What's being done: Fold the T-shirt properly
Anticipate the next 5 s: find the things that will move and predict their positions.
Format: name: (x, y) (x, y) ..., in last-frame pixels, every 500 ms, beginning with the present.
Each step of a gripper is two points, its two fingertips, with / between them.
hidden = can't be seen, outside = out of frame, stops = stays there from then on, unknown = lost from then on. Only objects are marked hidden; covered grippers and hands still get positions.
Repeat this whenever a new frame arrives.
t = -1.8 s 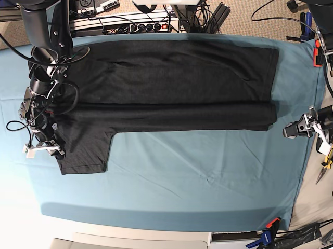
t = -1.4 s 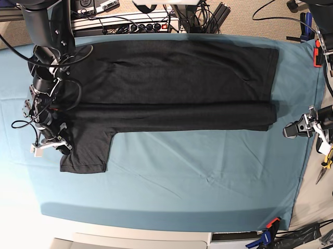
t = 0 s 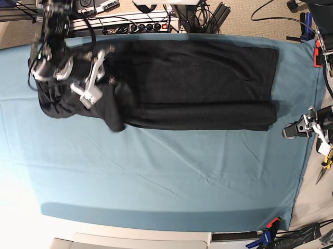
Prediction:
black T-shirt: (157, 85) (157, 85) (157, 85) (157, 85) (157, 85) (157, 85) (156, 85) (156, 85) (156, 85) (153, 84) (136, 83)
robot's left gripper: (292, 136)/(287, 138) (292, 136)/(287, 138) outside/(329, 146) (309, 97)/(305, 102) (284, 100)/(279, 102) (270, 100)/(265, 102) (254, 103)/(248, 102) (253, 106)/(247, 104) (252, 106)/(250, 106) (243, 109)/(243, 109) (161, 81)/(161, 80)
robot's right gripper: (121, 71)/(120, 72) (109, 66)/(101, 73) (81, 93)/(68, 94) (67, 98)/(56, 97) (69, 99)/(57, 98) (69, 99)/(57, 98) (69, 99)/(57, 98) (69, 99)/(57, 98) (69, 99)/(57, 98) (65, 95)/(53, 94) (65, 95)/(53, 94)

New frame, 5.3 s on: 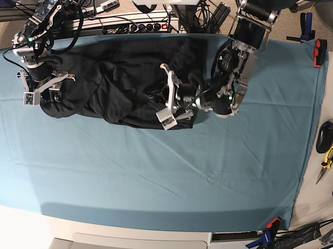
black T-shirt: (124, 83) (121, 82) (119, 82) stops
robot's left gripper: (148, 96)/(148, 95) (134, 100)/(134, 99) (132, 98)/(129, 92) (119, 101)/(114, 89) (156, 116)/(155, 116) (162, 96)/(162, 95) (140, 99)/(140, 98) (122, 104)/(122, 104) (149, 146)/(148, 145) (148, 101)/(147, 100) (142, 91)/(141, 90)

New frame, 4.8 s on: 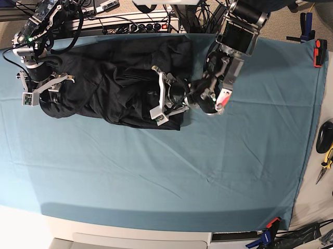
robot's left gripper: (148, 91)/(147, 90) (122, 97)/(121, 96) (133, 133)/(133, 133) (149, 101)/(149, 101) (147, 95)/(147, 94) (131, 100)/(131, 100) (131, 98)/(131, 98) (116, 108)/(116, 107) (147, 142)/(147, 141) (159, 153)/(159, 153) (167, 92)/(167, 91)

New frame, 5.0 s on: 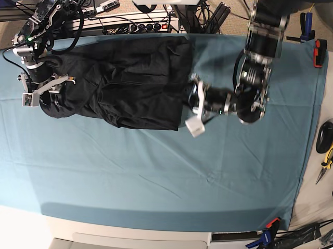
black T-shirt: (116, 82) (116, 82) (116, 82) (116, 82) (116, 82) (115, 82) (115, 81) (115, 80) (115, 80) (119, 80) (128, 81)
robot's left gripper: (167, 92)/(167, 91) (177, 82)/(171, 76) (166, 82)/(165, 81) (169, 81)/(166, 78) (161, 78)/(160, 77) (113, 48)/(113, 47) (107, 42)/(103, 27) (118, 58)/(112, 43) (124, 60)/(119, 45) (124, 60)/(120, 47) (165, 88)/(158, 78)
robot's right gripper: (66, 100)/(54, 99) (66, 100)/(54, 99) (66, 100)/(54, 99) (66, 100)/(54, 99) (66, 100)/(54, 99) (66, 100)/(54, 99) (65, 99)/(53, 98) (19, 98)/(8, 91) (44, 93)/(41, 85) (70, 95)/(69, 95) (106, 104)/(105, 105)

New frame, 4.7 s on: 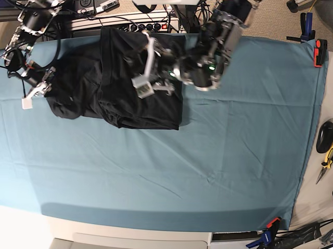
black T-shirt: (122, 80) (133, 81) (144, 82) (148, 82) (148, 82) (147, 82) (147, 82) (147, 82) (148, 82) (149, 81) (151, 81)
robot's left gripper: (133, 71)/(128, 60) (184, 92)/(176, 82) (197, 96)/(190, 87) (198, 96)/(190, 87) (200, 94)/(193, 84) stops
robot's right gripper: (74, 98)/(73, 98) (134, 86)/(133, 87) (161, 93)/(159, 94) (174, 89)/(157, 97) (145, 87)/(126, 98) (136, 58)/(125, 63) (163, 50)/(154, 56) (157, 49)/(145, 56) (156, 41)/(155, 42) (178, 44)/(177, 44) (186, 38)/(176, 47)

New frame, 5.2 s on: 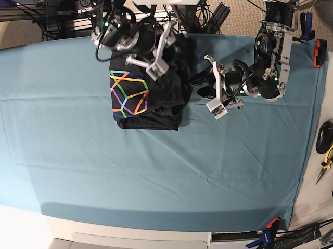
black T-shirt: (151, 80) (152, 78) (152, 78) (152, 78) (152, 78) (152, 78) (152, 78) (152, 78) (152, 78) (155, 78) (159, 80)
robot's left gripper: (200, 94)/(193, 84) (202, 94)/(195, 85) (203, 89)/(196, 80) (216, 81)/(206, 73) (235, 62)/(226, 57) (208, 55)/(198, 49) (200, 62)/(189, 56) (193, 57)/(183, 53) (188, 55)/(187, 54) (194, 74)/(192, 73) (194, 106)/(192, 105)
robot's right gripper: (182, 47)/(171, 57) (134, 121)/(117, 125) (135, 120)/(126, 118) (133, 117)/(129, 116) (133, 117)/(129, 116) (133, 117)/(129, 116) (133, 117)/(129, 116) (133, 117)/(129, 116) (132, 116)/(130, 116) (136, 115)/(134, 115) (130, 78)/(128, 78)

